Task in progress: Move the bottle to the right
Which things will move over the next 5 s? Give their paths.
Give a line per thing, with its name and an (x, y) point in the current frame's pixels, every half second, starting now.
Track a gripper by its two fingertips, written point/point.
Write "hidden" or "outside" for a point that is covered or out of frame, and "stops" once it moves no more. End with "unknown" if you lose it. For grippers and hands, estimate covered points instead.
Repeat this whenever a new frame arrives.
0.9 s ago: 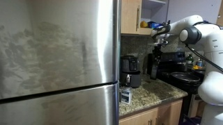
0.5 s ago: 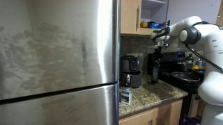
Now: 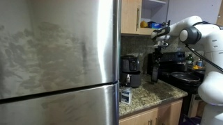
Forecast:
gripper: (158, 61)/(156, 61) (159, 63)/(157, 62) (161, 62)/(159, 61) (161, 62)/(159, 61) (164, 62)/(162, 61) (163, 62)/(161, 61) (160, 62)/(158, 61) (159, 62)/(156, 61) (159, 62)/(157, 62) (161, 63)/(159, 62) (162, 63)/(160, 63)

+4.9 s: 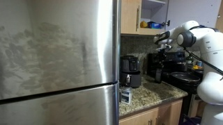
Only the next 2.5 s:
gripper: (162, 63)/(160, 63) (162, 64)/(159, 63) (163, 64)/(158, 63) (159, 64)/(154, 61) (157, 64)/(152, 61) (159, 65)/(153, 62)

